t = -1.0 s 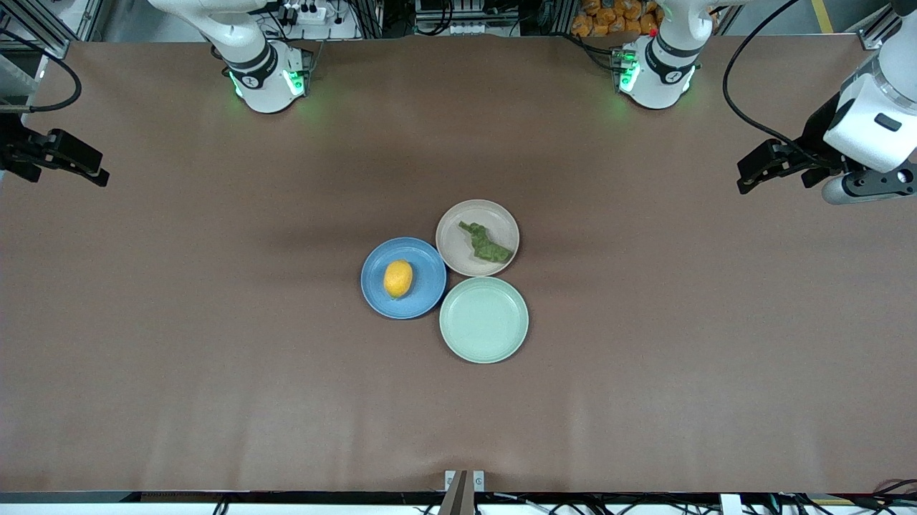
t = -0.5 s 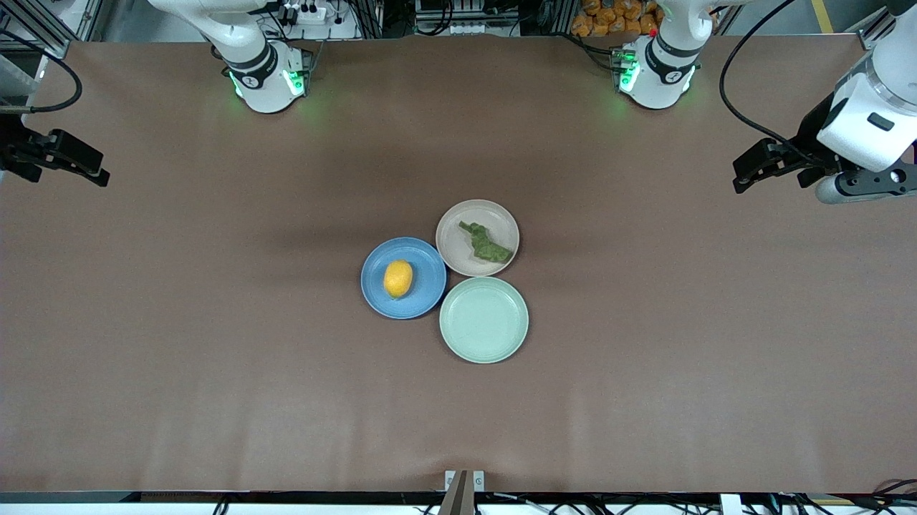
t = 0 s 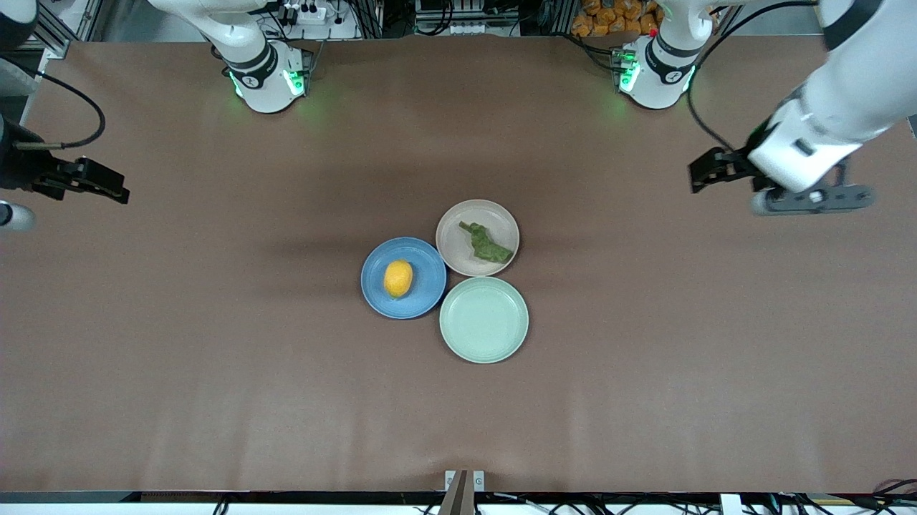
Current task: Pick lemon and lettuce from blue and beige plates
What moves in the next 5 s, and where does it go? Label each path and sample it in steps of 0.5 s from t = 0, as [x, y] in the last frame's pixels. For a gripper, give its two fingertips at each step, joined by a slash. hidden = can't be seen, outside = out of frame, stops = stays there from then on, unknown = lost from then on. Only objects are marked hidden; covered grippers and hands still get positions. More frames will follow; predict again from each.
yellow lemon: [398, 279] [398, 279] [398, 279] [398, 279] [398, 279] [398, 279] [398, 279] [373, 281] [280, 285] [219, 284] [227, 274]
green lettuce leaf: [486, 243] [486, 243] [485, 243] [473, 248] [474, 250] [474, 252] [474, 252] [473, 253] [476, 257] [491, 267] [537, 290]
robot's left gripper: [697, 190]/[753, 187] [575, 207]/[620, 198] [501, 215]/[537, 199] [482, 236]/[514, 220] [472, 250]/[502, 235] [466, 254]/[494, 239] [468, 254]/[485, 245] [470, 255]/[482, 249] [475, 255]/[476, 254] [490, 261]/[491, 260] [537, 276]/[538, 276]
robot's right gripper: [65, 194]/[124, 197] [117, 217]/[171, 216] [249, 275]/[295, 277] [335, 278]/[374, 283] [366, 279]/[402, 286] [378, 275]/[413, 283] [387, 274]/[415, 280] [381, 273]/[404, 279] [263, 286]/[288, 287] [209, 283]/[233, 283] [218, 273]/[241, 273]

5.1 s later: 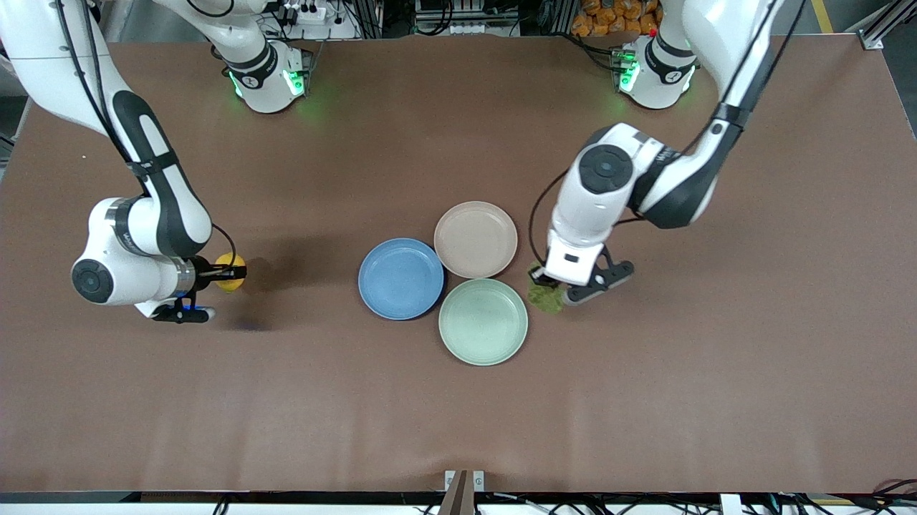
green lettuce leaf: [547, 295] [612, 312] [648, 317] [647, 324] stops
robot's left gripper: [550, 284]/[552, 284] [618, 308]/[620, 308] [654, 314]/[655, 313] [647, 322]/[657, 320] [659, 342]/[695, 336] [684, 329]/[732, 320] [710, 288]/[764, 276] [749, 240]/[806, 224] [780, 223]/[841, 211] [780, 217]/[840, 206] [774, 215]/[834, 205]
robot's right gripper: [220, 270]/[243, 271] [223, 264]/[249, 265] [185, 270]/[223, 272] [110, 280]/[155, 283] [45, 241]/[101, 244] [43, 222]/[102, 223] [67, 204]/[126, 203] [74, 196]/[133, 193] [69, 192]/[128, 190] stops

